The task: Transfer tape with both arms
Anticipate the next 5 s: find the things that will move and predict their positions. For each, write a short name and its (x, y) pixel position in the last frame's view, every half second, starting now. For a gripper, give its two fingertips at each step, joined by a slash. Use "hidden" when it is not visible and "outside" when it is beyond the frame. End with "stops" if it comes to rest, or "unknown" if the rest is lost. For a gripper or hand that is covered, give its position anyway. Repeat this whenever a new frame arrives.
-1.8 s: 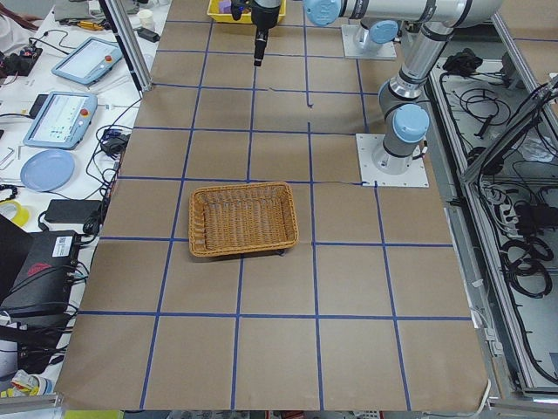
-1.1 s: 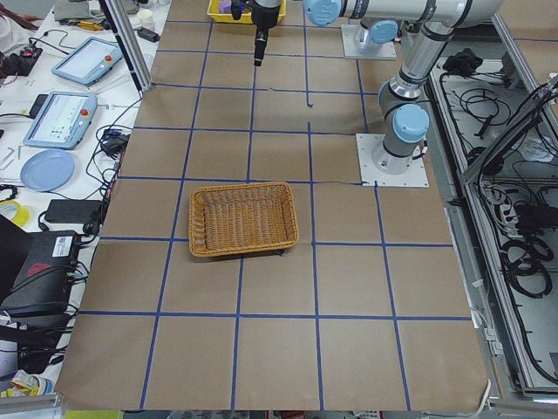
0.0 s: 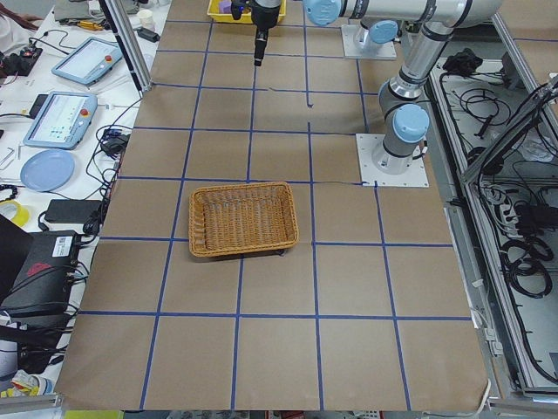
robot's right gripper: outside outside outside outside outside outside outside outside outside outside (227, 22)/(227, 20)

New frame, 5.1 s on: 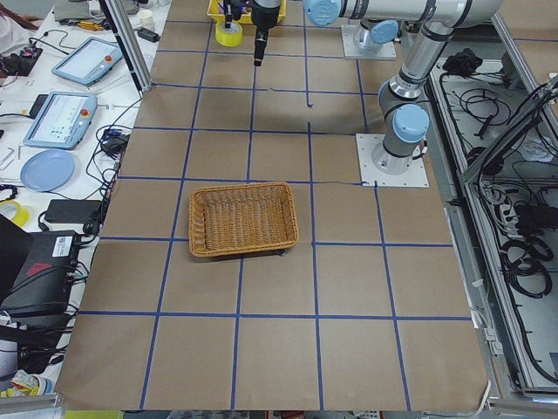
yellow tape roll: (228, 34) (244, 53) (259, 73) (272, 88) stops
robot's left gripper: (257, 66)/(260, 48) (257, 67)/(260, 48) (258, 67)/(260, 48) (258, 67)/(260, 49) (257, 68)/(259, 49) (252, 74)/(253, 56) (250, 76)/(250, 61) (262, 87)/(264, 72) (266, 91)/(267, 76) (269, 96)/(270, 82) (271, 97)/(271, 92)
robot's right gripper: (228, 27)/(228, 24) (245, 61)/(245, 58) (264, 77)/(264, 74) (271, 81)/(269, 75) (255, 50)/(253, 36) outside outside stops

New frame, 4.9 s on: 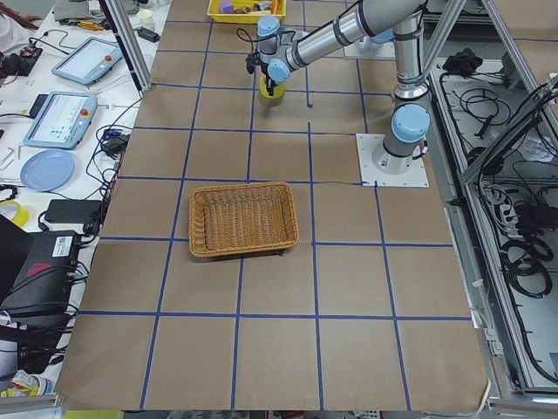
yellow tape roll: (272, 87) (262, 94) (252, 115) (245, 163) (243, 186) (241, 210) (240, 218) stops
robot's left gripper: (271, 97)/(272, 91) (265, 101)/(265, 97) (249, 120)/(249, 116) (246, 182)/(246, 177) (241, 222)/(242, 216) (238, 227)/(239, 221) (226, 206)/(232, 186) (223, 137)/(228, 119) (233, 76)/(238, 59) (246, 56)/(253, 41) (252, 57)/(258, 41)

